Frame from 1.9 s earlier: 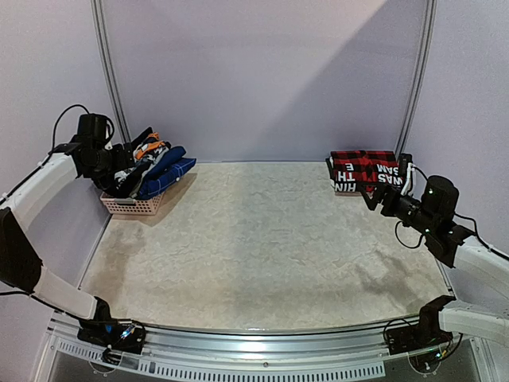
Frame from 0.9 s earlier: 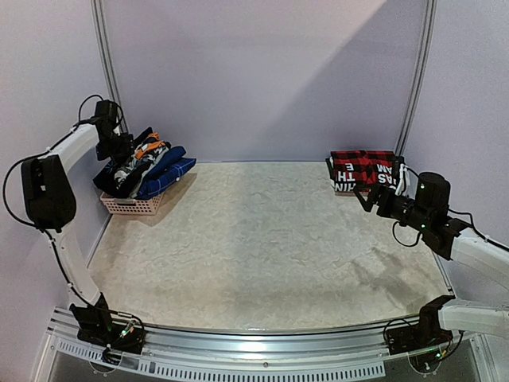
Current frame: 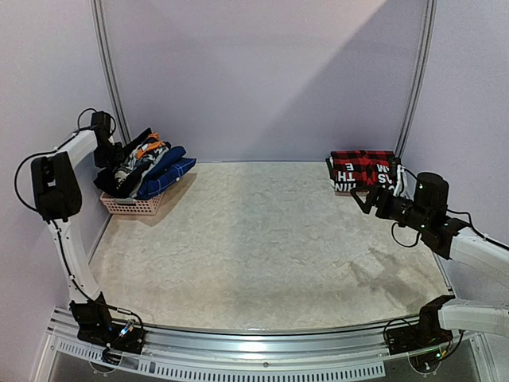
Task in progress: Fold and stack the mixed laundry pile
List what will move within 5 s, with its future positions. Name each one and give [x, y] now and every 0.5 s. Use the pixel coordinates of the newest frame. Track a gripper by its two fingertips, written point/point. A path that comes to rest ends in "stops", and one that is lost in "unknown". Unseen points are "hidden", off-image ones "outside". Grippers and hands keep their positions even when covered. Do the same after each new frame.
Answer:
black T-shirt: [118, 166] [116, 157] [112, 148] [121, 137] [154, 138] [189, 147] [215, 161] [238, 173] [240, 174] [244, 179] [265, 192]
robot's left gripper: [115, 163]/[115, 162] [109, 150]/[110, 150] [99, 125]/[100, 124] [108, 99]/[109, 99] [145, 100]/[146, 100] [180, 110]/[181, 110] [214, 123]/[214, 123] [230, 131]/[230, 131] [232, 133]/[233, 133] [232, 137]/[233, 137] [234, 162]/[237, 162]
robot's right gripper: [351, 191]/[370, 196] [350, 192]/[369, 197] [349, 193]/[368, 198] [348, 192]/[366, 197] [345, 192]/[362, 196] [307, 211]/[319, 206] [283, 194]/[290, 191] [276, 193]/[281, 194] [276, 196]/[283, 197] [285, 194]/[285, 194] [292, 172]/[292, 172]

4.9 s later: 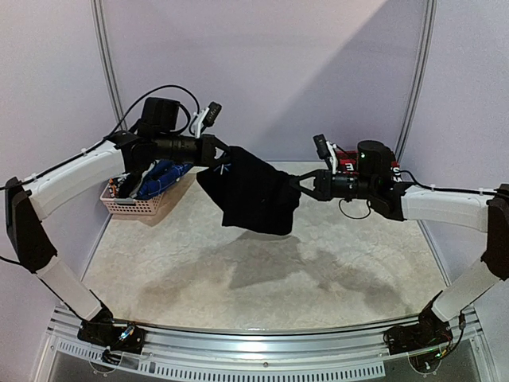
black T-shirt: [253, 192] [299, 193] [294, 167] [296, 153] [296, 155] [293, 160] [292, 162] [291, 163] [290, 167] [285, 182] [280, 202]
robot's left gripper: [236, 155]/[237, 155] [224, 172]/[241, 174] [231, 181]/[251, 195] [233, 180]/[253, 200] [260, 179]/[274, 194] [270, 165]/[284, 176] [264, 160]/[281, 169] [263, 159]/[283, 170] [267, 163]/[279, 170] [259, 164]/[259, 164] [235, 174]/[235, 174]
robot's right gripper: [290, 183]/[290, 183] [293, 136]/[294, 136] [294, 81]/[294, 81] [295, 70]/[296, 70] [290, 79]/[291, 79] [289, 81]/[289, 81] [290, 82]/[290, 82] [289, 82]/[290, 82] [288, 84]/[289, 84] [288, 113]/[288, 113] [293, 147]/[294, 147]

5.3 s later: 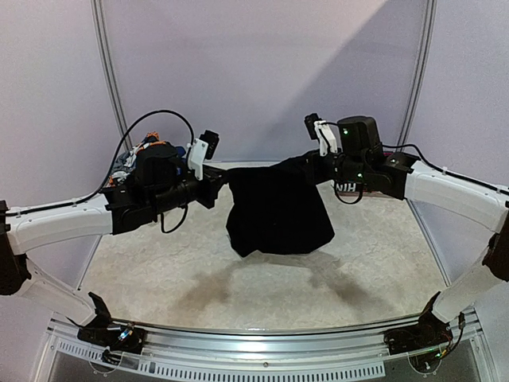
black T-shirt: [278, 209] [270, 227] [270, 230] [270, 228] [270, 225] [271, 225] [274, 230] [277, 235] stops
robot's left gripper: [229, 174]/[229, 174] [230, 192]/[230, 192] [235, 199]/[235, 199] [238, 191]/[238, 191] [248, 174]/[248, 174] [273, 187]/[273, 187] [313, 219]/[313, 219] [321, 253]/[321, 253] [315, 262]/[322, 271] [293, 247]/[307, 268] [274, 240]/[288, 260]
robot's right gripper: [296, 163]/[297, 163] [297, 202]/[298, 201] [303, 214]/[303, 214] [314, 221]/[322, 218] [298, 218]/[310, 209] [276, 213]/[285, 203] [320, 215]/[334, 210] [335, 215]/[352, 211] [332, 217]/[349, 212] [328, 214]/[344, 209] [322, 215]/[337, 209]

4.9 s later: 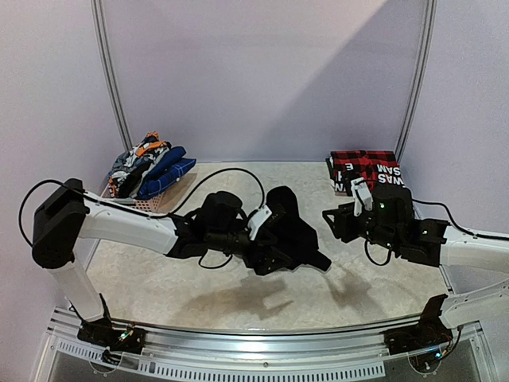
black T-shirt: [278, 235] [278, 235] [278, 235] [278, 235] [278, 235] [280, 234] [286, 233] [288, 232] [288, 231] [288, 229] [279, 231]
robot's left gripper: [277, 241]/[291, 262] [261, 234]/[275, 250] [240, 232]/[254, 241] [233, 234]/[248, 242] [225, 237]/[239, 245] [218, 237]/[234, 245] [217, 241]/[236, 251] [223, 245]/[242, 255] [245, 239]/[246, 240] [235, 225]/[235, 225] [212, 213]/[212, 213]
robot's right gripper: [323, 214]/[338, 208] [305, 227]/[318, 221] [295, 248]/[308, 245] [292, 243]/[306, 240] [305, 244]/[305, 244] [318, 235]/[319, 235] [342, 213]/[342, 213] [355, 209]/[356, 209] [357, 208]/[357, 208] [364, 202]/[365, 202] [371, 195]/[371, 195]

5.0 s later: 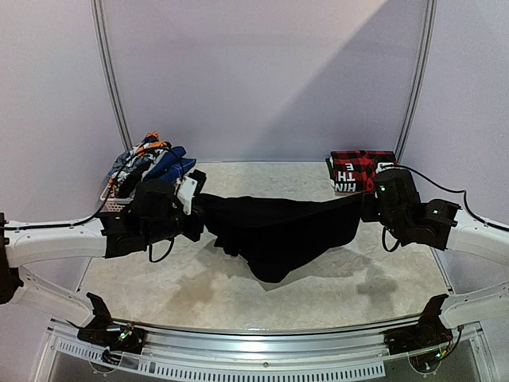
black T-shirt: [278, 231] [276, 218] [273, 206] [279, 225] [286, 249] stops
robot's left gripper: [211, 212]/[211, 212] [195, 205]/[195, 206] [186, 171]/[187, 171] [188, 143]/[188, 143] [218, 221]/[219, 221] [216, 226]/[217, 226] [213, 229]/[214, 229] [204, 225]/[217, 227] [214, 213]/[231, 220] [242, 231]/[258, 241] [247, 238]/[263, 247]
robot's right gripper: [371, 194]/[371, 194] [376, 175]/[376, 175] [378, 150]/[378, 150] [391, 123]/[391, 123] [370, 188]/[371, 188] [363, 191]/[363, 191] [353, 190]/[353, 190] [348, 195]/[349, 195] [347, 195]/[347, 195] [347, 199]/[348, 199] [345, 200]/[346, 200]

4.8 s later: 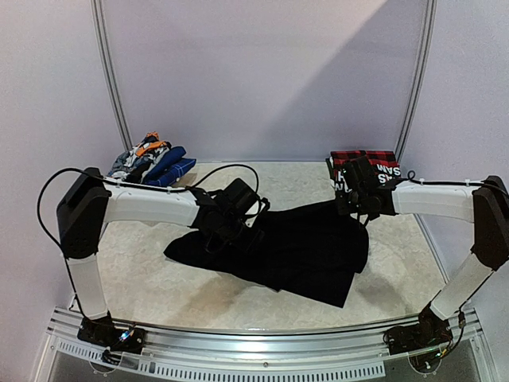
black T-shirt: [283, 247] [283, 247] [283, 247] [282, 246] [281, 242] [280, 236] [275, 224] [256, 192] [239, 156] [244, 175] [265, 236]
robot's left gripper: [247, 238]/[263, 247] [252, 240]/[256, 242] [248, 233]/[248, 233] [221, 218]/[221, 218] [199, 210]/[199, 210] [182, 192]/[182, 192] [153, 160]/[153, 160] [98, 85]/[98, 85] outside outside [200, 112]/[200, 112]
robot's right gripper: [346, 200]/[346, 200] [345, 199]/[345, 199] [344, 200]/[344, 200] [346, 196]/[346, 196] [349, 187]/[349, 187] [354, 171]/[354, 171] [365, 149]/[366, 149] [388, 87]/[388, 87] [462, 21]/[462, 21] [418, 47]/[418, 47] [361, 151]/[361, 151]

